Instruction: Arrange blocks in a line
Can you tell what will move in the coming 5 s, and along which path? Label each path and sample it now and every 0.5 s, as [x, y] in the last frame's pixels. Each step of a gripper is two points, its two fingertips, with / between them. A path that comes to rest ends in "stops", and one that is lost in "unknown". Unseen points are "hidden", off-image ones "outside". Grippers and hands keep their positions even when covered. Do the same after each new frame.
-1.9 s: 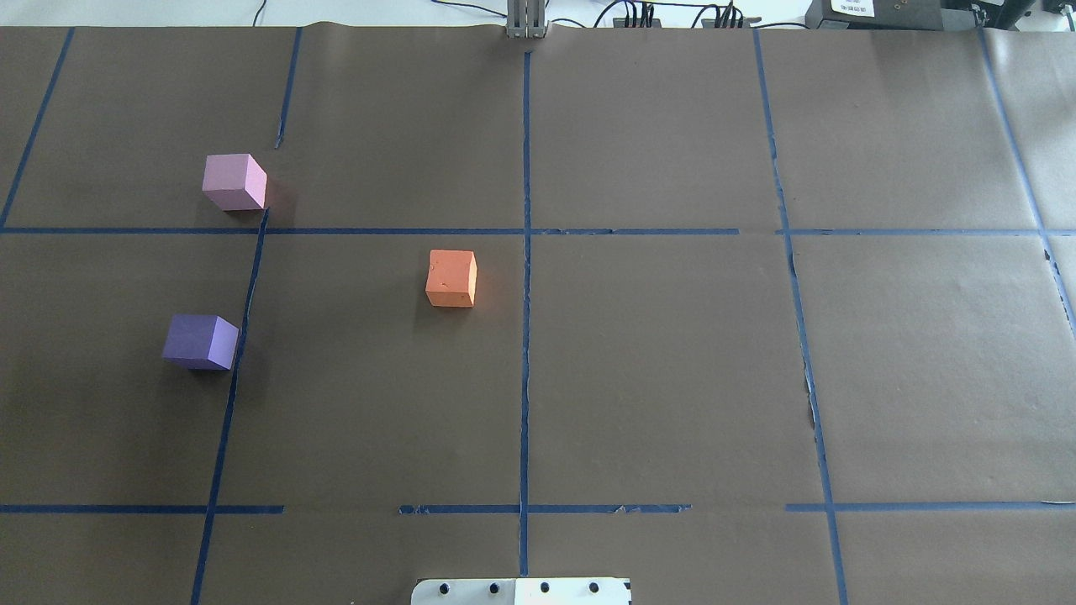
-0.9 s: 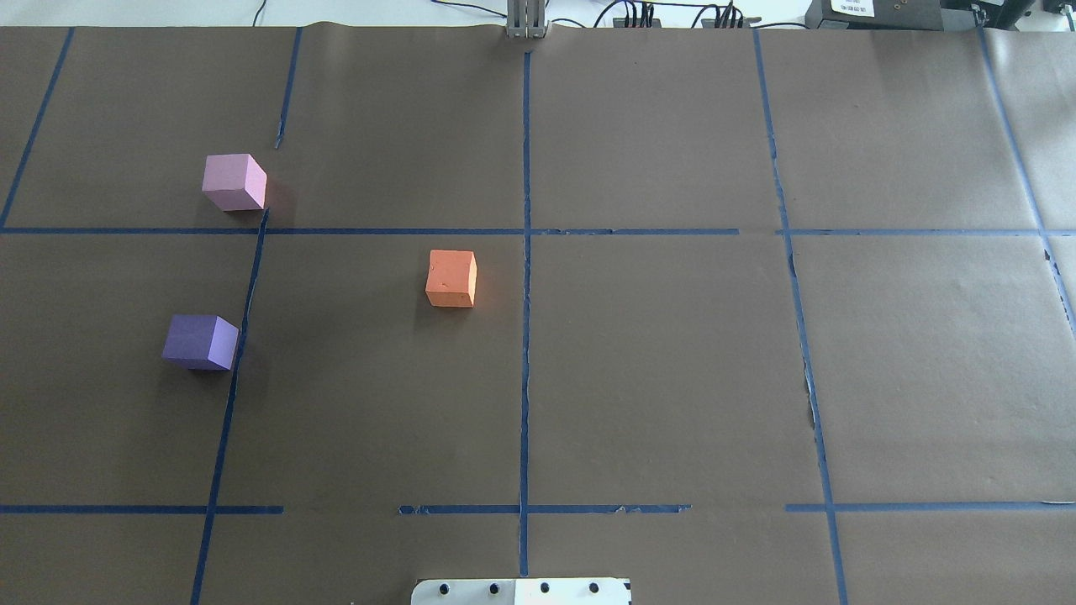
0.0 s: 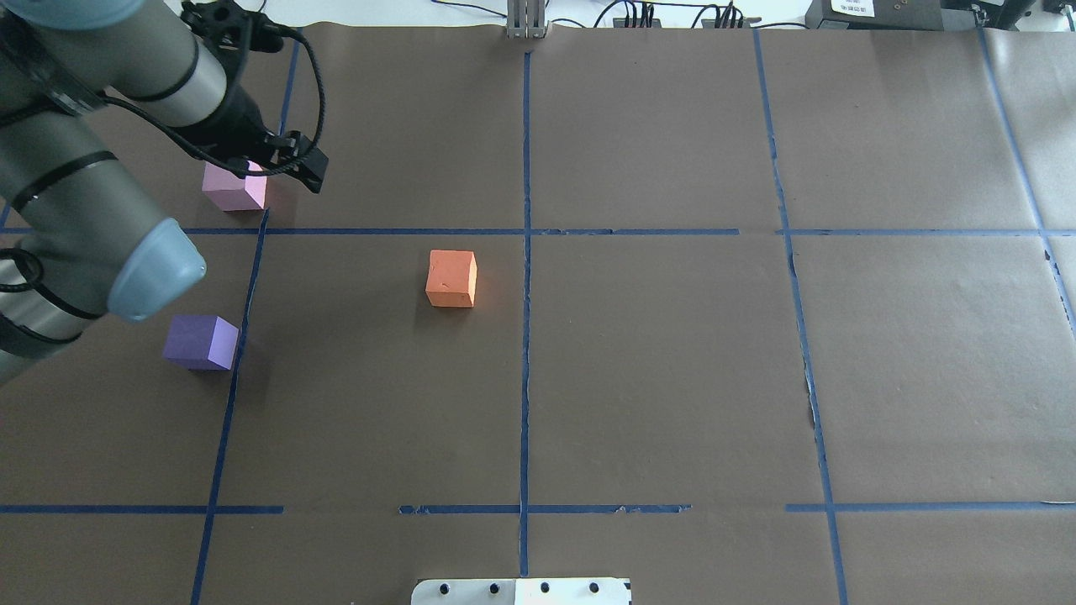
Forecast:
orange block: [451, 279] [451, 279] [451, 279] [451, 279] [451, 279] [451, 279] [451, 279] [454, 279] [453, 272] [404, 256] [312, 208]
robot's left gripper: [247, 172]/[314, 186] [310, 223]/[377, 234] [365, 245]/[431, 248] [401, 246]/[465, 247] [409, 266]/[473, 268] [416, 274]/[478, 275] [423, 281]/[484, 282] [425, 285]/[482, 285] [437, 278]/[472, 278] [393, 266]/[430, 265] [295, 216]/[333, 219]

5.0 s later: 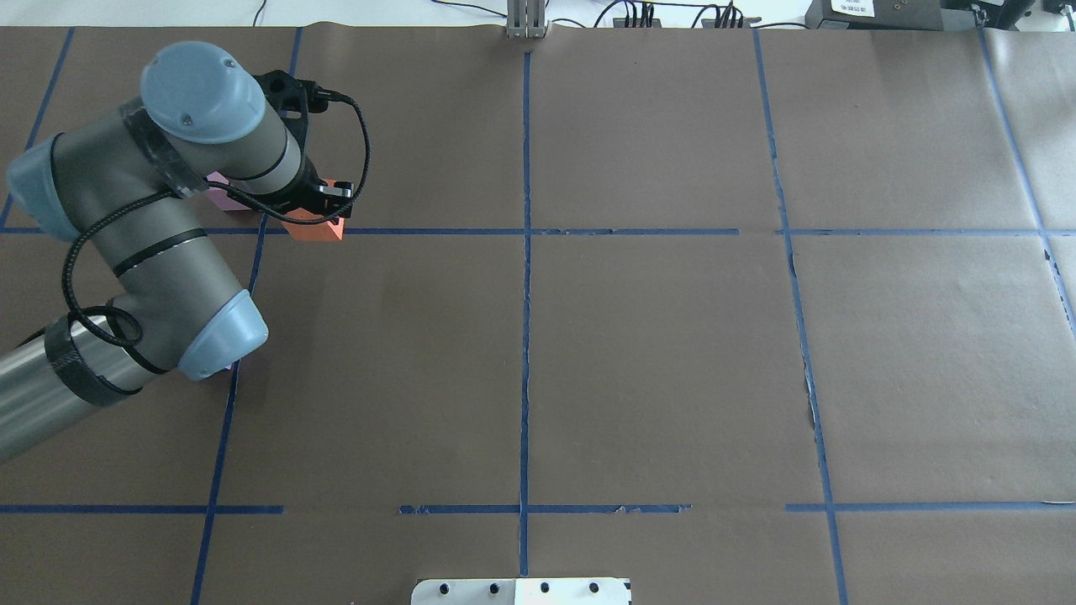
orange block: [313, 208] [255, 215] [238, 238] [218, 249] [216, 257] [214, 264] stops
robot's left gripper: [297, 217]/[335, 220] [234, 219]/[270, 223] [220, 245]/[256, 248] [200, 255]/[236, 257] [191, 262]/[227, 264] [190, 266]/[227, 269] [174, 261]/[236, 267] [159, 232]/[223, 239] [75, 163]/[143, 177] outside outside

